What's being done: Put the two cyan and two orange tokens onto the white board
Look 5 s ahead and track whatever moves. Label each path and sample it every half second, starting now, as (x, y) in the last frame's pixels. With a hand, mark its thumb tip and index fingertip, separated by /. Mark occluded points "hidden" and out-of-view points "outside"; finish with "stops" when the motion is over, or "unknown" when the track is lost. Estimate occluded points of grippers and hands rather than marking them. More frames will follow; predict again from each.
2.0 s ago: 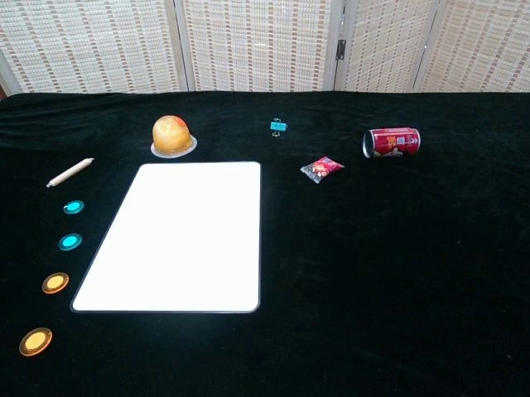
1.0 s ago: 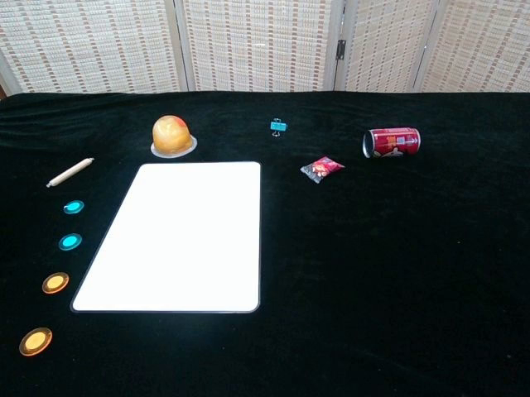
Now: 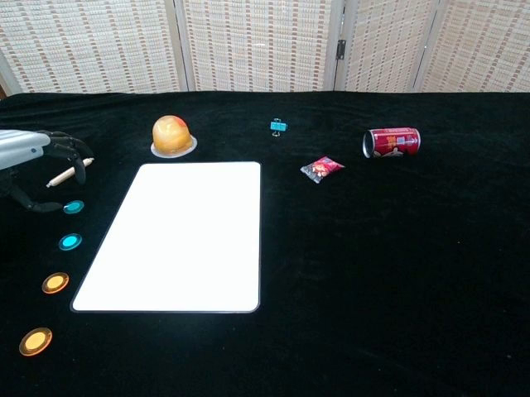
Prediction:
cyan token: (74, 207) (74, 207) (74, 207) (75, 207) (78, 205) (118, 186) (140, 197) (149, 205) stops
five-fingered robot hand: (61, 206)/(82, 182) (70, 213)/(88, 193) (69, 217)/(83, 200) (71, 215)/(84, 201) (75, 213)/(86, 199) (116, 195)/(128, 181) (135, 206)/(150, 192) (110, 209)/(130, 192) (75, 233)/(98, 214) (64, 250)/(85, 230) (64, 251)/(81, 234)

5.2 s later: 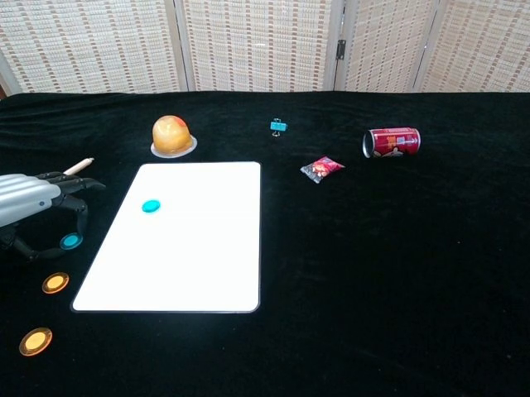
cyan token: (71, 241) (79, 226) (146, 194) (176, 201) (178, 206) stops
five-fingered robot hand: (65, 251)/(80, 235) (72, 235)/(89, 219) (138, 204)/(156, 189) (170, 209)/(185, 195) (171, 212)/(189, 197) (149, 204)/(169, 187) (103, 226)/(126, 207) (57, 268)/(85, 245) (46, 288)/(77, 263) (49, 296)/(77, 273) (50, 296)/(70, 275)

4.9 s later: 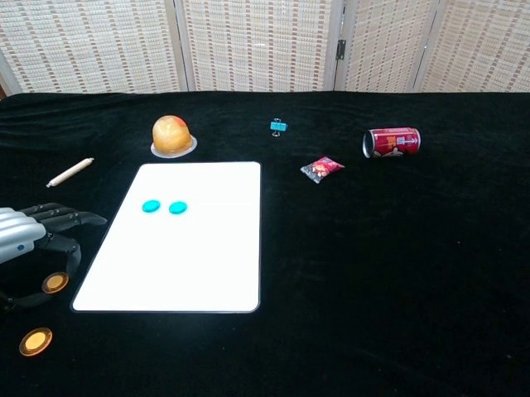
orange token: (55, 283) (70, 254) (103, 239) (129, 248) (133, 255) stops
orange token: (36, 342) (36, 342) (36, 342) (36, 342) (36, 342) (36, 342) (36, 342) (36, 342) (36, 342) (36, 339) (49, 312)
five-fingered robot hand: (50, 296)/(70, 275) (66, 267)/(85, 248) (99, 252)/(118, 235) (123, 259)/(150, 238) (104, 258)/(140, 231) (51, 280)/(87, 256) (15, 332)/(57, 305) (15, 351)/(57, 325) (20, 357)/(58, 332) (21, 352)/(55, 329) (36, 324)/(66, 304)

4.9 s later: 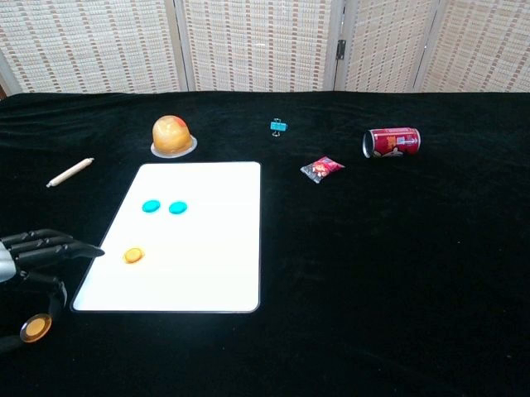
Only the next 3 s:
orange token: (36, 328) (102, 251) (155, 246) (165, 248) (168, 255) stops
five-fingered robot hand: (22, 340)/(53, 318) (92, 262)/(118, 245) (145, 256)/(168, 241) (155, 256)/(178, 241) (150, 249)/(177, 229) (102, 170)/(132, 127) outside

